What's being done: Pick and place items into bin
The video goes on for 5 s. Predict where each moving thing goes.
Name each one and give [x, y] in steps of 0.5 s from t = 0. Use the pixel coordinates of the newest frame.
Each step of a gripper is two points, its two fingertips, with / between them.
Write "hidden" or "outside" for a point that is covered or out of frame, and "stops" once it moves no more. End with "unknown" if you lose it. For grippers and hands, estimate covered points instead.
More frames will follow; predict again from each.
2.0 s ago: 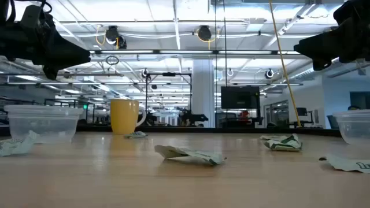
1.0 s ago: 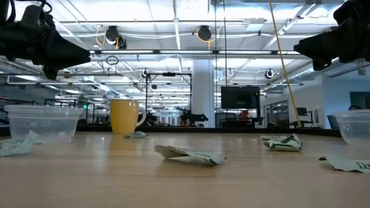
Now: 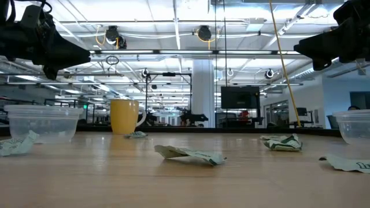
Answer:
robot's left gripper: [91, 58]/[90, 53] [91, 58]/[90, 53] [91, 58]/[90, 53] [91, 58]/[90, 53] [91, 58]/[90, 53] [91, 57]/[91, 54] [90, 41]/[92, 38] [99, 29]/[100, 26] [123, 75]/[125, 74] [136, 110]/[138, 110] [133, 136]/[136, 137]

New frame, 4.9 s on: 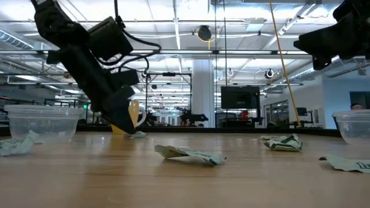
small crumpled paper scrap: [136, 135] [138, 134] [108, 76] [64, 102] [42, 121] [48, 127] [49, 133] stops
thin paper scrap: [273, 138] [273, 138] [273, 138] [273, 138] [273, 138] [273, 138] [273, 138] [273, 138] [273, 138] [271, 138] [270, 128]
robot's left gripper: [133, 133]/[136, 134] [135, 134]/[135, 134] [98, 75]/[98, 75] [36, 97]/[36, 97] [40, 121]/[40, 122] [42, 123]/[41, 124] [50, 120]/[47, 123] [81, 75]/[80, 74] [113, 52]/[114, 51] stops
robot's right gripper: [300, 55]/[295, 58] [299, 44]/[295, 47] [299, 37]/[295, 41] [297, 39]/[293, 42] [298, 26]/[295, 29] [293, 38]/[291, 40] [283, 53]/[281, 55] [277, 97]/[273, 98] [276, 135]/[275, 133] [279, 147]/[278, 144] [275, 139]/[275, 139]

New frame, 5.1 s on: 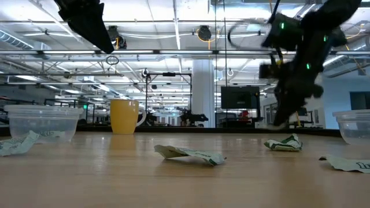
thin paper scrap: [271, 126] [332, 94] hidden hidden hidden hidden hidden hidden hidden hidden hidden
robot's left gripper: [112, 53]/[114, 51] [112, 53]/[114, 51] [112, 53]/[114, 51] [112, 53]/[115, 51] [111, 54]/[113, 52] [117, 50]/[119, 46] [98, 53]/[95, 44] [93, 68]/[88, 61] stops
robot's right gripper: [273, 126]/[273, 126] [345, 96]/[345, 96] outside outside outside outside [288, 61]/[280, 69] [287, 135]/[275, 137] [283, 149]/[278, 150] [287, 150]/[287, 150] [292, 93]/[291, 94]

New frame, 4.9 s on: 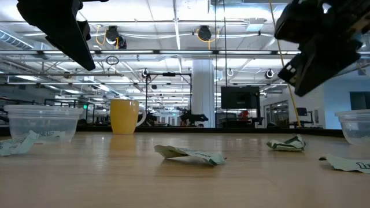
crumpled paper wad with dark stripes: [287, 144] [287, 144] [282, 141] [291, 118] [310, 87] hidden hidden hidden [366, 138] stops
robot's left gripper: [94, 68]/[89, 61] [96, 67]/[92, 61] [96, 68]/[92, 61] [96, 68]/[92, 61] [97, 67]/[94, 61] [98, 67]/[95, 61] [99, 67]/[96, 61] [93, 73]/[90, 65] [27, 114]/[13, 109] [27, 130]/[15, 130] [25, 150]/[16, 153]
robot's right gripper: [294, 99]/[294, 99] [302, 142]/[280, 142] [297, 165]/[281, 161] [283, 147]/[282, 147] [356, 89]/[355, 90] outside outside [365, 112]/[358, 115] [331, 47]/[322, 55] [308, 35]/[299, 40] [299, 29]/[291, 33]

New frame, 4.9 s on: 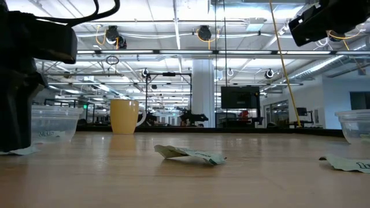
creased printed paper scrap: [17, 148] [37, 117] [45, 96] [45, 110] [42, 129] [42, 133] stops
paper scrap with large lettering: [349, 164] [349, 164] [349, 164] [349, 164] [349, 164] [349, 164] [349, 164] [349, 164] [349, 164] [345, 162] [345, 154]
robot's left gripper: [23, 149]/[12, 154] [35, 145]/[34, 145] [61, 84]/[61, 84] [52, 112]/[52, 112] [52, 125]/[52, 126] [55, 120]/[54, 121] [88, 79]/[88, 78] [99, 73]/[100, 73] [99, 73]/[100, 73] [109, 68]/[111, 66] [129, 52]/[130, 50]
robot's right gripper: [300, 32]/[292, 37] [299, 29]/[291, 32] [299, 29]/[291, 32] [299, 29]/[291, 32] [299, 29]/[291, 32] [298, 29]/[289, 33] [298, 56]/[282, 61] [360, 78]/[318, 87] outside/[334, 141] outside/[335, 175] [364, 192]/[352, 190]

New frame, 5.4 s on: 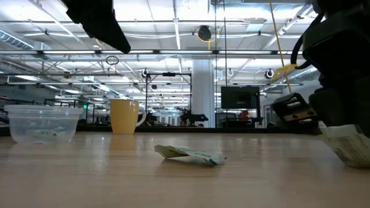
paper scrap with large lettering: [350, 145] [361, 106] [361, 97] [362, 113] [363, 129] [364, 133] [363, 136] stops
robot's left gripper: [130, 51]/[130, 49] [130, 51]/[130, 49] [130, 51]/[130, 49] [130, 51]/[130, 49] [130, 51]/[130, 49] [132, 50]/[132, 48] [151, 31]/[152, 27] [79, 46]/[74, 37] outside outside outside
robot's right gripper: [364, 190]/[364, 190] [360, 110]/[359, 110] [368, 100]/[368, 100] outside outside outside/[365, 135] [358, 94]/[346, 95] [307, 52]/[297, 56] [273, 27]/[264, 28] [251, 26]/[245, 23] [239, 28]/[235, 25]

